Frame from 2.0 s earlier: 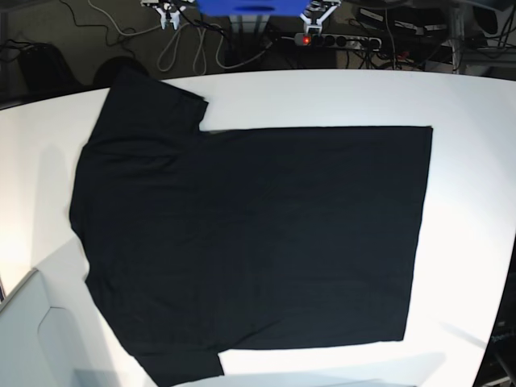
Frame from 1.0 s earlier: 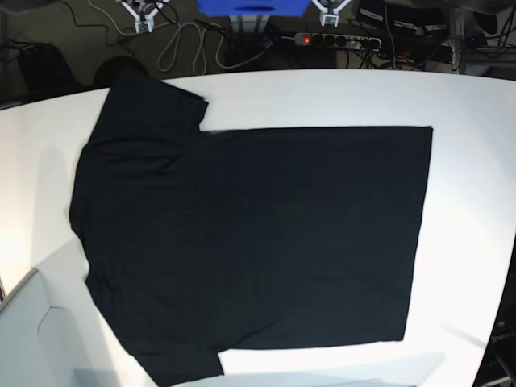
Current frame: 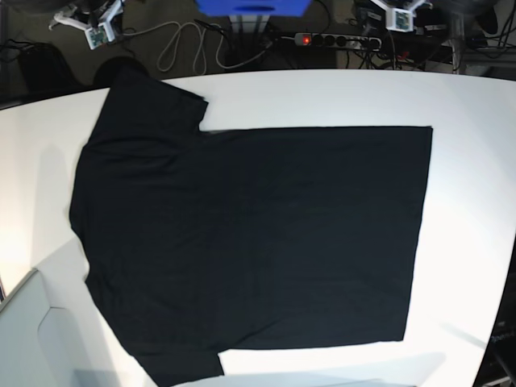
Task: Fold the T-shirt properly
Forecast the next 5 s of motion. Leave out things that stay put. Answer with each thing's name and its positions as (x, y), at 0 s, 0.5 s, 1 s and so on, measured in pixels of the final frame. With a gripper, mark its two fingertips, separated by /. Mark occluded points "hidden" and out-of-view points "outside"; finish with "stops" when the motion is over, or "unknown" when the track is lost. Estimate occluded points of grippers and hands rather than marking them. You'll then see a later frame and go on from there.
robot's left gripper: (391, 33)/(373, 31) (457, 74)/(441, 77) (480, 110)/(463, 116) (472, 119)/(460, 127) (449, 128)/(436, 135) (442, 125)/(429, 132) (424, 128)/(424, 128) (426, 124)/(425, 124) stops
robot's right gripper: (107, 41)/(106, 41) (121, 61)/(120, 62) (130, 82)/(103, 92) (130, 90)/(102, 101) (132, 89)/(104, 99) (132, 89)/(104, 99) (120, 93)/(92, 102) (125, 116)/(90, 126) (108, 118)/(76, 122) (111, 107)/(80, 111) (107, 109)/(106, 110)

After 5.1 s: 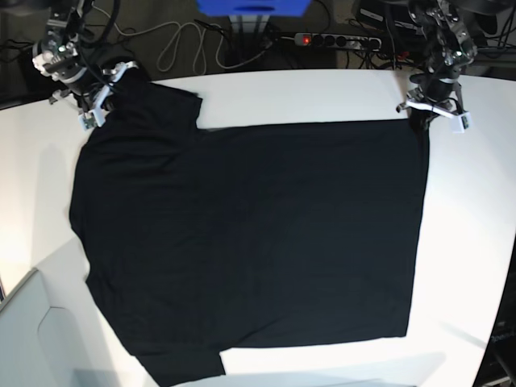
black T-shirt: (239, 228) (243, 226) (248, 225) (254, 240) (260, 255) (260, 262) (258, 265) stops
robot's left gripper: (427, 120)/(426, 120) (434, 120)/(434, 120) (446, 122)/(446, 122) (456, 167)/(456, 167) (453, 182)/(453, 183) (452, 199)/(451, 199) (450, 218)/(449, 219) (447, 227)/(446, 227) (441, 228)/(432, 233) (455, 204)/(433, 217) (450, 189)/(431, 203)
robot's right gripper: (107, 109)/(106, 109) (101, 122)/(100, 123) (92, 132)/(91, 133) (101, 192)/(100, 192) (104, 250)/(104, 250) (118, 278)/(118, 278) (109, 276)/(109, 276) (109, 269)/(109, 269) (119, 256)/(93, 266) (115, 240)/(89, 251) (93, 224)/(67, 234)

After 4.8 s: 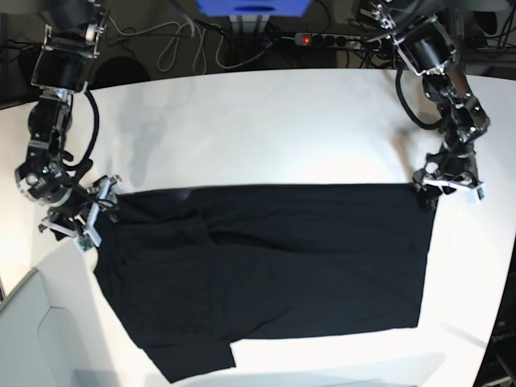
black T-shirt: (256, 265) (256, 265) (253, 259) (251, 252) (249, 245) (246, 231) (244, 218) (243, 193) (243, 185) (244, 178) (243, 178)
robot's left gripper: (455, 190)/(434, 205) (444, 192)/(433, 201) (437, 193)/(436, 194) (439, 188)/(438, 189) (450, 186)/(449, 187) (451, 201)/(450, 201) (440, 157)/(439, 157) (441, 121)/(440, 121) (442, 106)/(440, 107) (446, 87)/(437, 92) (473, 110)/(455, 118)
robot's right gripper: (110, 228)/(85, 240) (72, 223)/(45, 230) (87, 213)/(62, 217) (80, 209)/(79, 209) (57, 212)/(55, 213) (44, 223)/(42, 223) (48, 175)/(46, 176) (48, 144)/(46, 145) (49, 139)/(47, 139) (48, 137)/(45, 139) (45, 120)/(19, 131)

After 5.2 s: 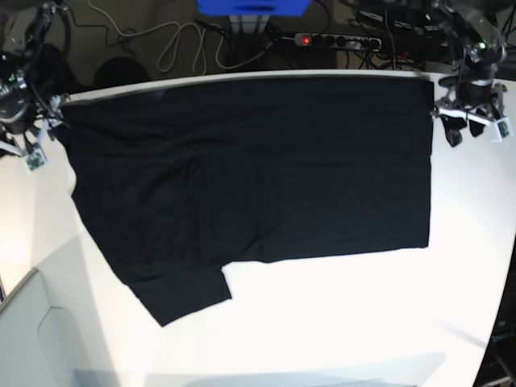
black T-shirt: (243, 177) (243, 177) (243, 177) (243, 177) (243, 177) (242, 176) (240, 171) (240, 152) (237, 144) stops
robot's left gripper: (482, 132)/(464, 141) (473, 206)/(455, 216) (447, 240)/(429, 248) (446, 237)/(430, 246) (434, 239)/(417, 246) (427, 240)/(426, 241) (424, 238)/(423, 239) (436, 213)/(434, 213) (444, 168)/(426, 176) (453, 175)/(427, 187) (446, 171)/(421, 184)
robot's right gripper: (46, 146)/(18, 157) (82, 245)/(57, 251) (114, 287)/(90, 286) (120, 269)/(96, 269) (107, 263)/(106, 263) (107, 263)/(106, 263) (83, 262)/(82, 262) (76, 220)/(74, 220) (87, 192)/(70, 195) (84, 201)/(55, 207) (84, 202)/(55, 208)

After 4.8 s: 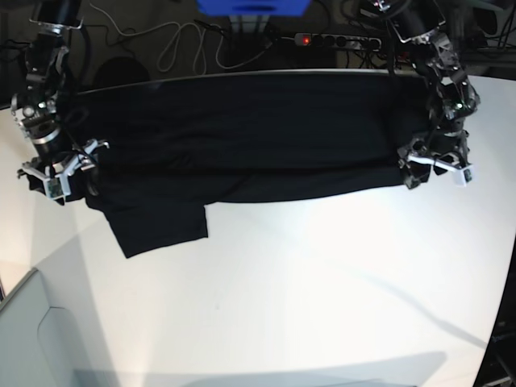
robot's left gripper: (446, 171)/(422, 184) (436, 177)/(431, 180) (435, 177)/(434, 178) (436, 173)/(435, 173) (435, 170)/(434, 171) (435, 170)/(434, 171) (435, 170)/(434, 171) (441, 179)/(440, 180) (446, 185)/(444, 185) (443, 181)/(442, 182) (442, 179)/(441, 179)
robot's right gripper: (84, 202)/(55, 208) (84, 202)/(55, 208) (81, 213)/(51, 219) (101, 235)/(74, 242) (117, 232)/(92, 235) (115, 231)/(113, 231) (90, 249)/(89, 249) (86, 189)/(84, 190) (100, 152)/(98, 153) (115, 139)/(82, 149) (106, 135)/(98, 138)

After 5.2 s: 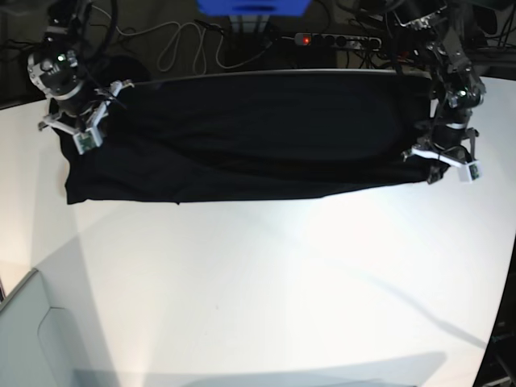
robot's left gripper: (442, 179)/(441, 180) (446, 177)/(445, 177) (439, 146)/(438, 146) (439, 152)/(438, 152) (449, 175)/(448, 175) (442, 159)/(440, 159) (460, 136)/(448, 142) (460, 135)/(448, 139) (479, 134)/(467, 139) (472, 120)/(462, 126) (455, 119)/(444, 125)
robot's right gripper: (96, 143)/(95, 143) (69, 147)/(68, 147) (71, 136)/(71, 136) (75, 124)/(74, 124) (79, 124)/(78, 125) (79, 125)/(78, 125) (78, 127)/(77, 127) (78, 128)/(77, 128) (92, 112)/(69, 123) (85, 138)/(72, 142) (87, 131)/(86, 132)

